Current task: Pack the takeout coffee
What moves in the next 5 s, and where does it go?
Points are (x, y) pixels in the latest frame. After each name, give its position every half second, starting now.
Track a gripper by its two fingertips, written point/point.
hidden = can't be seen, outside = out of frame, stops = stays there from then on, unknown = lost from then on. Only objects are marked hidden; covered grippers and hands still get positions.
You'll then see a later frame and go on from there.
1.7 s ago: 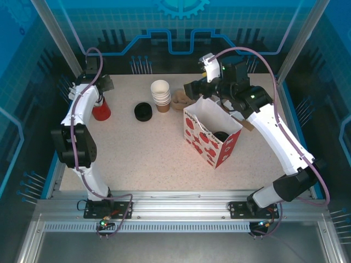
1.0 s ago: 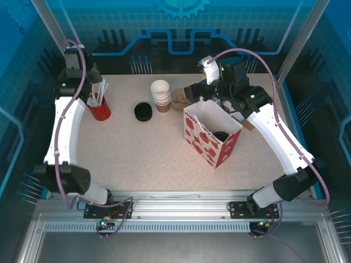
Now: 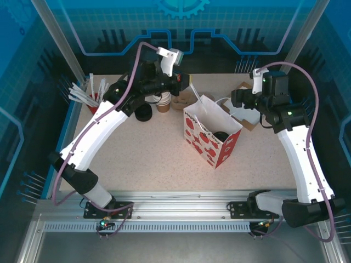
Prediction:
white paper napkin: (247, 105) (247, 105) (247, 105) (247, 105) (247, 105) (248, 105) (249, 103) (252, 96) (257, 74) (231, 81) (213, 96)
robot's left gripper: (191, 78)/(191, 78) (196, 92)/(204, 95) (181, 75)/(192, 80) (174, 79)/(185, 84) (172, 82)/(183, 86) (172, 83)/(183, 87) (171, 84)/(182, 87) (171, 84)/(182, 88) (168, 89)/(179, 93) (175, 92)/(184, 97) (174, 91)/(184, 96)
robot's right gripper: (236, 94)/(258, 92) (250, 98)/(269, 100) (244, 103)/(258, 106) (238, 105)/(249, 107) (240, 105)/(247, 106) (241, 105)/(246, 105) (244, 101)/(247, 102) (249, 94)/(249, 94) (263, 76)/(263, 76) (234, 81)/(235, 81) (218, 99)/(218, 99)

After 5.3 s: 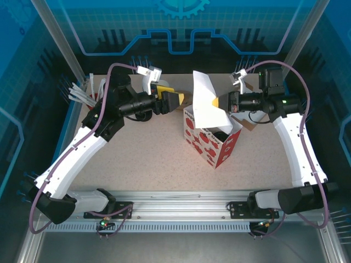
white paper napkin: (209, 102) (208, 108) (208, 112) (208, 116) (208, 119) (210, 121) stops
robot's left gripper: (174, 91)/(183, 96) (174, 91)/(183, 96) (174, 91)/(183, 96) (172, 97)/(182, 101) (165, 100)/(177, 104) (164, 99)/(176, 103) (163, 100)/(175, 104) (154, 104)/(167, 108) (111, 113)/(131, 109) (97, 121)/(117, 115) (104, 122)/(124, 119)
robot's right gripper: (213, 103)/(214, 103) (212, 102)/(212, 102) (211, 108)/(214, 109) (214, 109)/(223, 107) (193, 109)/(206, 105) (193, 111)/(204, 107) (204, 117)/(210, 115) (214, 103)/(229, 99) (259, 109)/(282, 113) (255, 126)/(276, 131) (244, 122)/(263, 126)

